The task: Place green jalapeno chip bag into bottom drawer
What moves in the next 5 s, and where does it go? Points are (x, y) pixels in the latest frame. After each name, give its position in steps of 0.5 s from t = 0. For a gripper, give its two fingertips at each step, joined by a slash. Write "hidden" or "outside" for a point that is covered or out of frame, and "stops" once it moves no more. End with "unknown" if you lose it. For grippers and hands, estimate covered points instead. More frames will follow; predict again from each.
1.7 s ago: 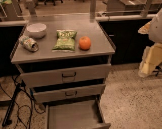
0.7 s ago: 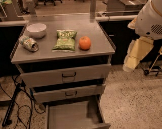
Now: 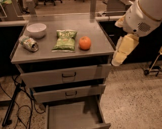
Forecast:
robot gripper: (115, 64)/(115, 24) (112, 60)/(111, 21) (108, 54)/(106, 16) (101, 48)/(98, 11) (91, 43)/(86, 6) (81, 42)/(78, 9) (76, 40)/(73, 10) (72, 38)/(70, 11) (69, 37)/(68, 12) (65, 37)/(65, 14) (62, 38)/(62, 17)

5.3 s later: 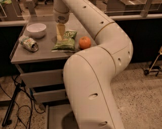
green jalapeno chip bag: (65, 41) (65, 41) (65, 41) (65, 41) (65, 41) (64, 41) (63, 40) (63, 39) (63, 39) (66, 36) (68, 30)
robot gripper: (60, 42)/(60, 22) (61, 44)/(61, 24) (62, 46)/(62, 26) (61, 49)/(62, 30) (60, 51)/(61, 32) (59, 50)/(61, 34) (59, 48)/(60, 37) (59, 44)/(60, 40) (59, 44)/(60, 41) (61, 41)/(62, 38) (64, 35)/(65, 33)

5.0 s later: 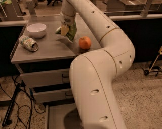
green jalapeno chip bag: (68, 30) (68, 28) (66, 22) (67, 22) (67, 22) (67, 22) (67, 24) (70, 28) (71, 35) (71, 43) (71, 50)
robot gripper: (64, 35)/(65, 33) (63, 33)/(64, 31) (62, 27)/(63, 25) (62, 27)/(63, 25) (61, 27)/(62, 24) (61, 27)/(62, 24) (61, 28)/(62, 25) (62, 33)/(64, 30) (63, 40)/(64, 36) (62, 47)/(63, 44) (62, 54)/(63, 51)

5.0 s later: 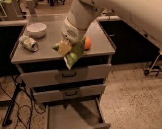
green jalapeno chip bag: (71, 50) (70, 67) (69, 74) (69, 79) (68, 93) (66, 103) (65, 104) (65, 109) (65, 112) (65, 113) (65, 114)
robot gripper: (62, 54)/(63, 51) (61, 69)/(62, 66) (59, 77)/(60, 73) (60, 81)/(61, 78) (59, 94)/(60, 91) (57, 103)/(59, 100) (57, 104)/(58, 101) (57, 109)/(58, 106) (57, 111)/(58, 109) (57, 112)/(58, 110) (57, 113)/(58, 110)

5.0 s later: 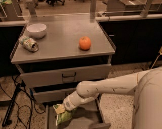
green jalapeno chip bag: (65, 114) (64, 114) (63, 116) (61, 117) (63, 117) (65, 117) (68, 117) (69, 118) (70, 118) stops
robot gripper: (57, 113)/(58, 110) (57, 113)/(58, 111) (55, 115)/(56, 113) (54, 116)/(55, 113) (56, 116)/(57, 113) (59, 115)/(60, 113) (62, 115)/(63, 113) (63, 116)/(63, 112) (63, 116)/(63, 111) (64, 116)/(64, 111) (65, 117)/(65, 110)

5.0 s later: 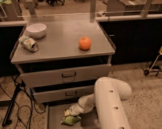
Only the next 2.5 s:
robot gripper: (65, 117)/(65, 110) (66, 119)/(66, 111) (66, 119)/(66, 112) stops

